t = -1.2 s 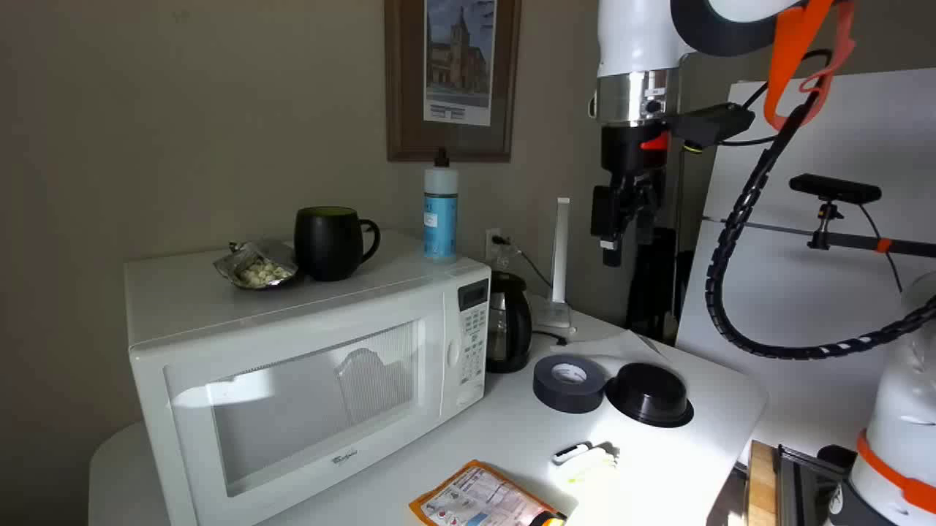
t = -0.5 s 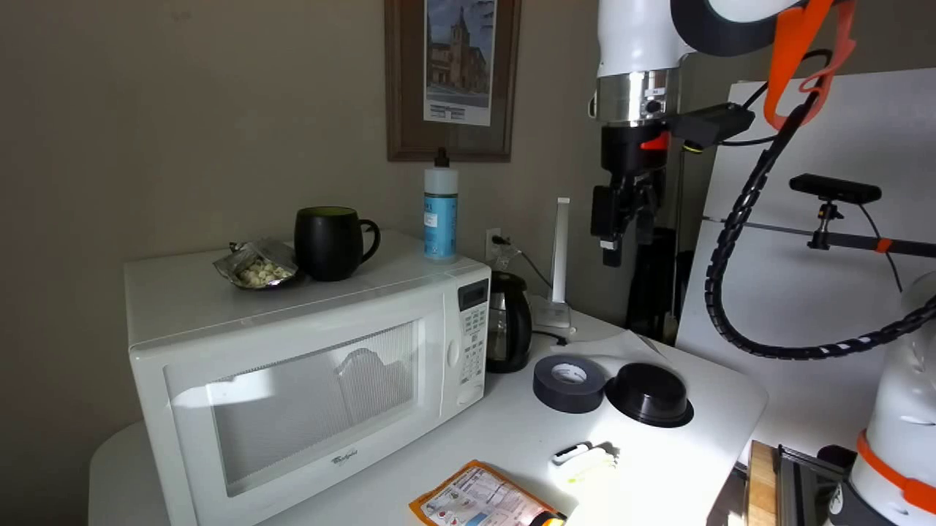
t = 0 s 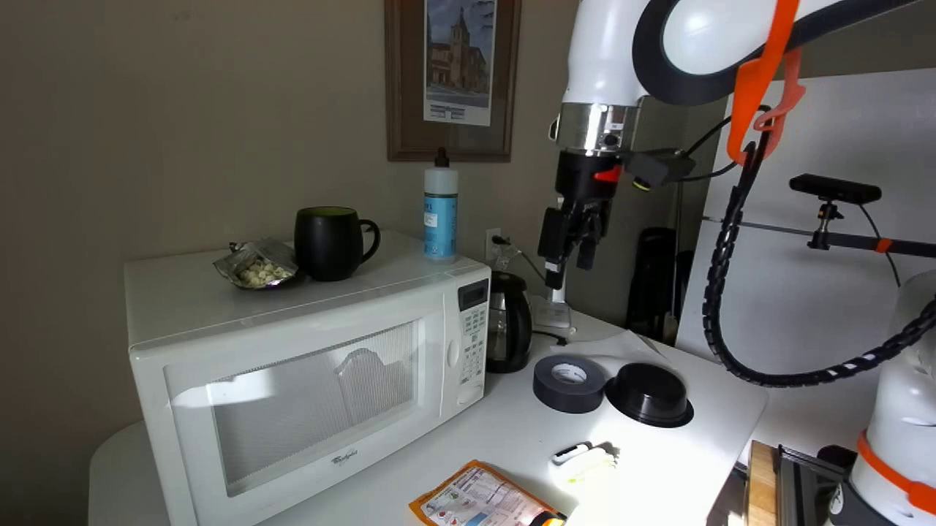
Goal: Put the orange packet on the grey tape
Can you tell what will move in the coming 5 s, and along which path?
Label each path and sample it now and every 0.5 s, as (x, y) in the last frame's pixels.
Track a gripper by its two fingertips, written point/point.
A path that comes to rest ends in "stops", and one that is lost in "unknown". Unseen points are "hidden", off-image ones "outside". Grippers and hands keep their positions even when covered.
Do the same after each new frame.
orange packet: (487, 510) (487, 510) (487, 510) (485, 511) (480, 514) (474, 518) (465, 522) (463, 517) (478, 483) (507, 419) (529, 356)
gripper: (582, 269)/(554, 287) (528, 389)/(495, 403) (515, 450)/(474, 447) (517, 455)/(475, 451) (551, 490)/(516, 489) (524, 499)/(494, 499) (497, 504)/(486, 504) (486, 501)/(486, 501) (518, 462)/(518, 462) (529, 397)/(529, 397) (539, 332)/(539, 332)

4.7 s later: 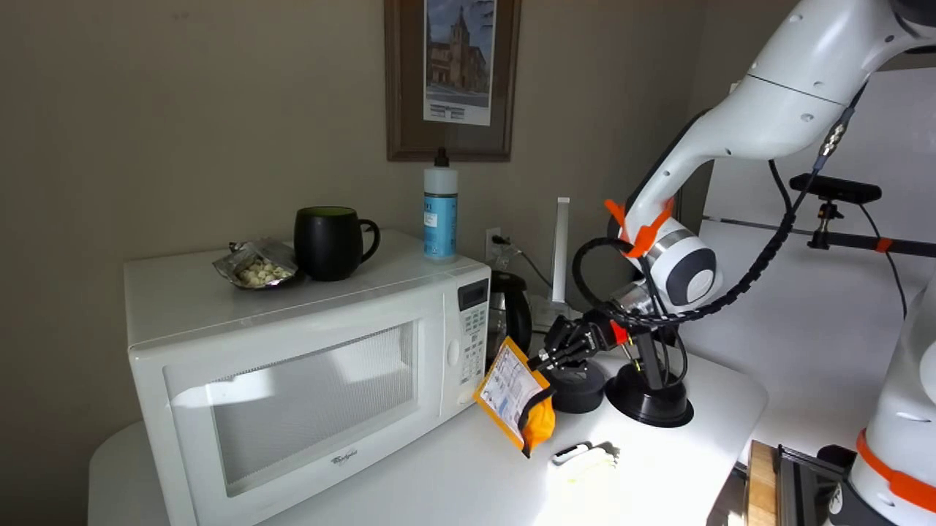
orange packet: (516, 397) (535, 336) (564, 330) (590, 361) (591, 362) (577, 350) (576, 354) (576, 360) (576, 365) (583, 359) (593, 362)
gripper: (530, 372)/(530, 372) (551, 321)/(551, 320) (587, 316)/(587, 316) (595, 340)/(595, 339) (600, 342)/(599, 342) (585, 321)/(585, 321) (583, 322)/(583, 321) (576, 332)/(576, 330) (582, 378)/(569, 355) (605, 374)/(584, 337) (603, 322)/(582, 287)

